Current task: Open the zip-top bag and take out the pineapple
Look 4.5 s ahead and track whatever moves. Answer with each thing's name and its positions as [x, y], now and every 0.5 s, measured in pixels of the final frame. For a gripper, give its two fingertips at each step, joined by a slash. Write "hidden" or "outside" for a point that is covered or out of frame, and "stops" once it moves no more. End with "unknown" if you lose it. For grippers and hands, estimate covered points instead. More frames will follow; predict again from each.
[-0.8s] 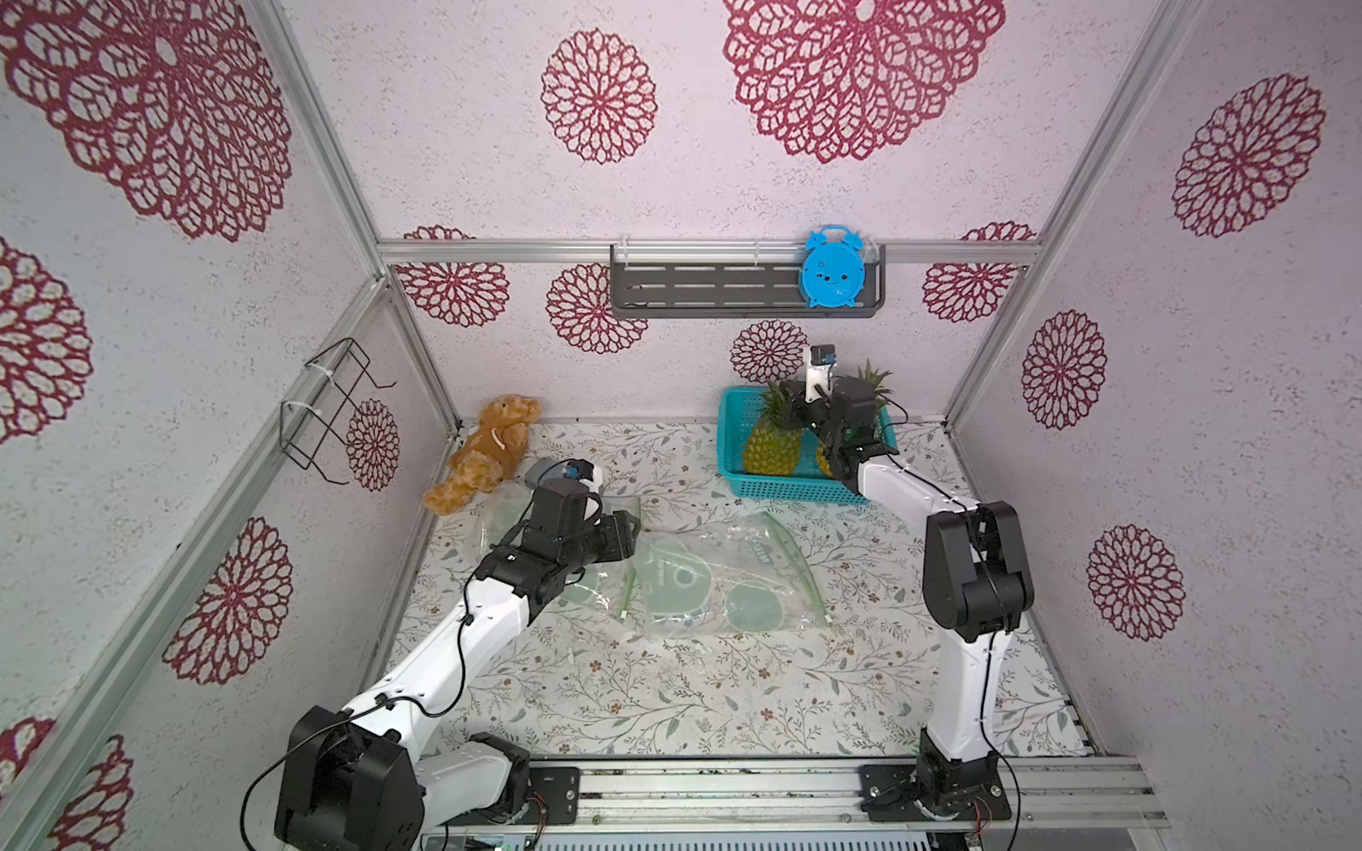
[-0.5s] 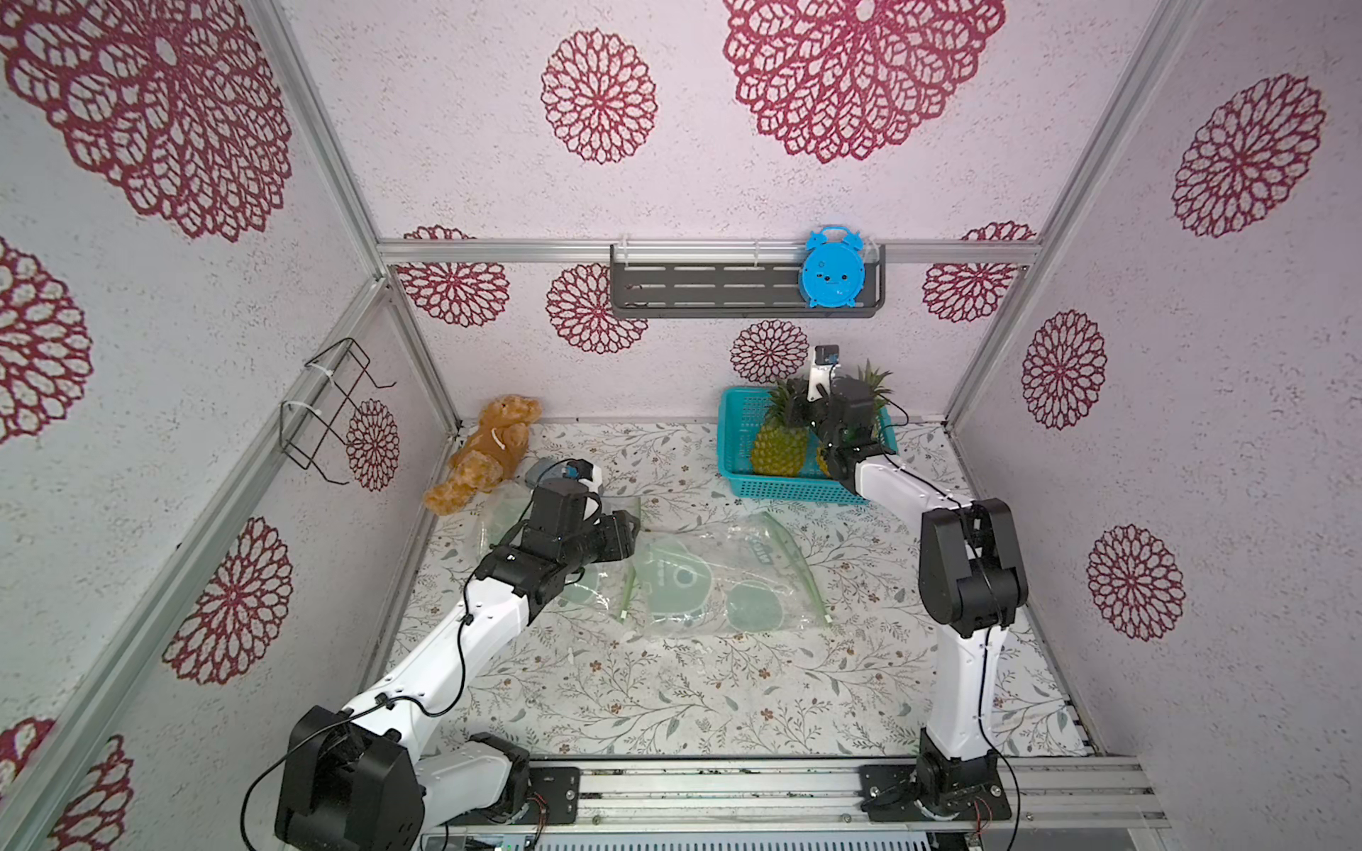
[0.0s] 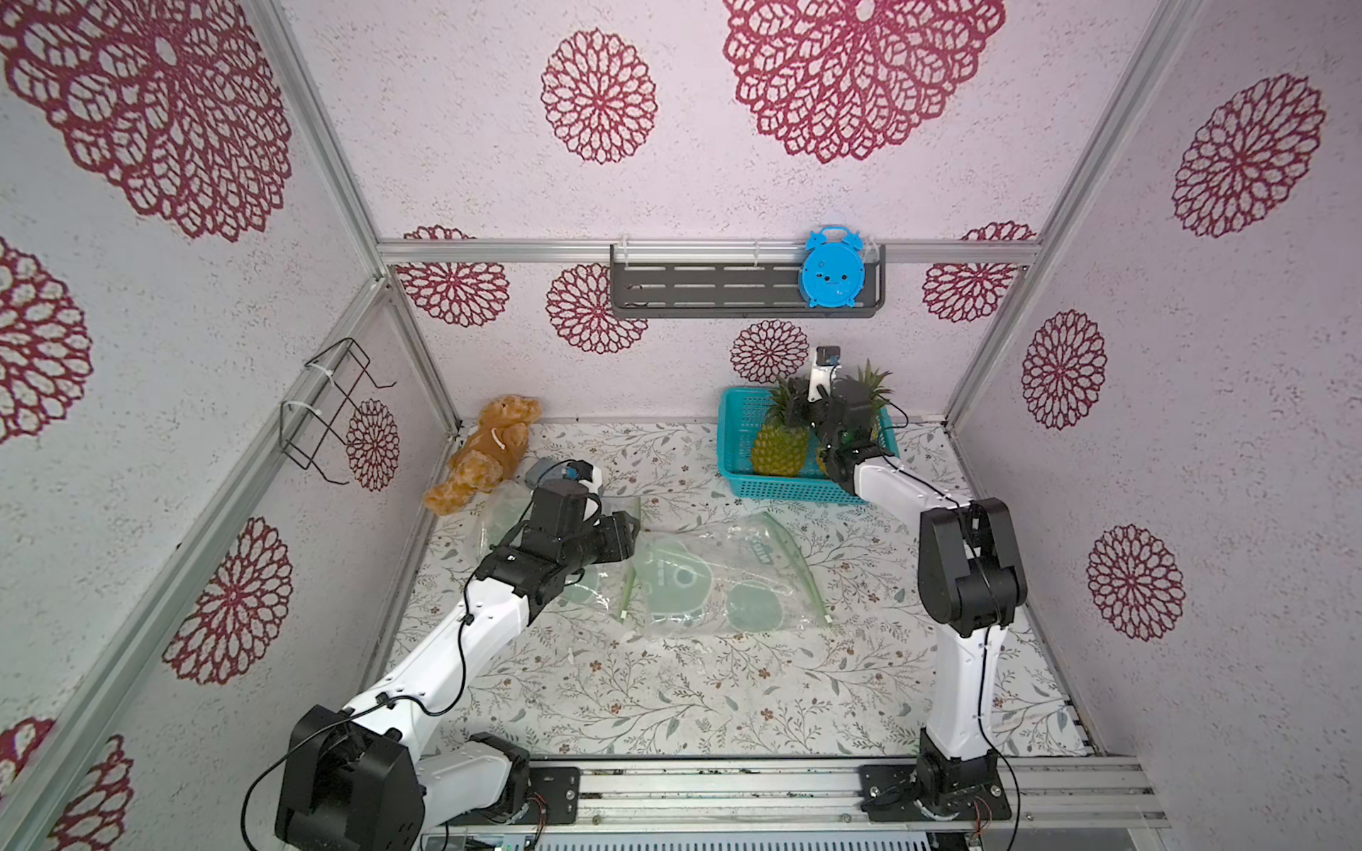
robot's left gripper: [609, 529]/[638, 525] [606, 531]/[638, 527] [596, 529]/[631, 525] [552, 495]/[596, 494] [504, 507]/[553, 506] [464, 540]/[520, 531] [471, 542]/[526, 534] [486, 532]/[539, 527] [474, 521]/[526, 511] [473, 523]/[525, 513]
robot's right gripper: [794, 379]/[797, 379] [793, 369]/[812, 368] [813, 360]/[837, 358] [863, 394]/[893, 392] [908, 467]/[942, 470] [927, 538]/[964, 547] [922, 560]/[961, 571] [909, 550]/[948, 559] [887, 542]/[940, 551] [884, 537]/[936, 545]

